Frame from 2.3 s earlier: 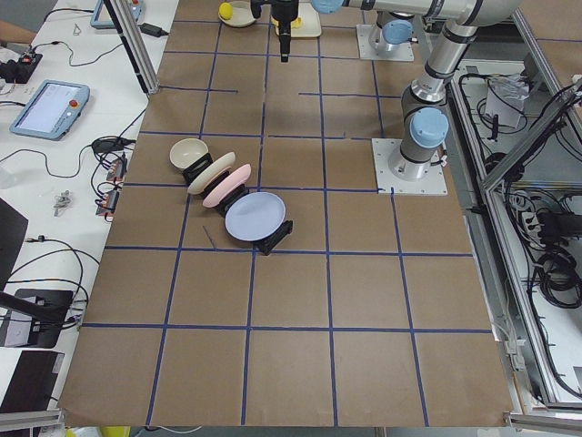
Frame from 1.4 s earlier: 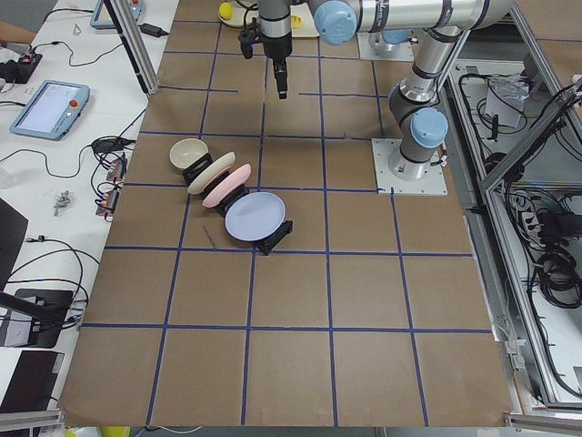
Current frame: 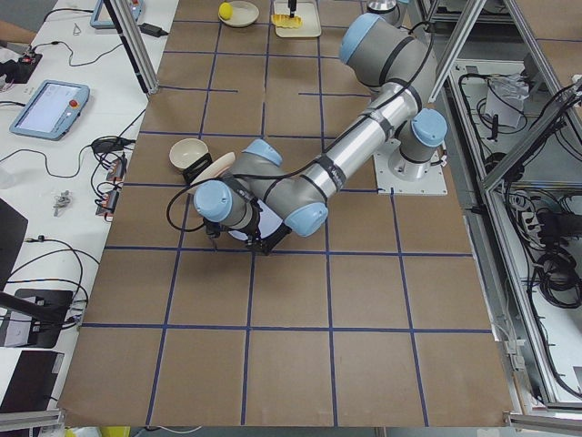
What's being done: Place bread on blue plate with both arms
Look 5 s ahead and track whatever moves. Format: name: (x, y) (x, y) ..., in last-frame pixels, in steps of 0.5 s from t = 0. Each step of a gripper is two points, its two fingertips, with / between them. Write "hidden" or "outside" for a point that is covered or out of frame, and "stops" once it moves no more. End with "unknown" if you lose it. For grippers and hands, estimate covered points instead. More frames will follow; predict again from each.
blue plate: (255, 216) (255, 216) hidden hidden hidden hidden hidden (293, 123) (294, 86) (277, 71) (270, 73)
robot's left gripper: (263, 240)/(261, 212) (248, 244)/(248, 218) (247, 244)/(247, 220) (250, 236)/(250, 229) (253, 229)/(253, 225) (261, 219)/(261, 217) (274, 188)/(274, 186) (289, 135)/(289, 133) (290, 93)/(289, 91) (272, 81)/(272, 79) (264, 81)/(263, 80)
robot's right gripper: (292, 19)/(290, 10) (287, 20)/(286, 11) (285, 24)/(284, 16) (284, 26)/(284, 19) (284, 24)/(284, 23) (283, 13)/(283, 12) outside outside outside outside outside

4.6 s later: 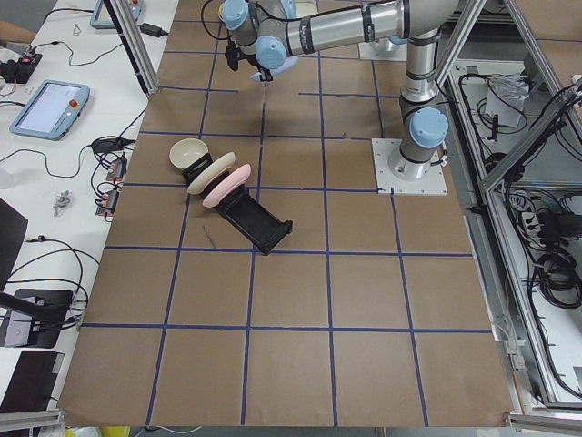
blue plate: (275, 68) (269, 73) (264, 79) (266, 85) stops
yellow bread: hidden hidden (270, 7) hidden hidden hidden (271, 82) (269, 84) (266, 86) stops
robot's left gripper: (271, 80)/(271, 78) (262, 83)/(262, 81) (261, 86)/(260, 84) (257, 93)/(255, 79) (257, 89)/(255, 71) (273, 78)/(270, 61) (281, 67)/(279, 50) stops
robot's right gripper: outside outside (270, 10)/(270, 8) (265, 18)/(265, 17) (267, 47)/(266, 46) (269, 76)/(269, 75) (270, 86)/(269, 85) (270, 88)/(267, 84) (272, 88)/(263, 77) (272, 55)/(263, 43) (264, 2)/outside

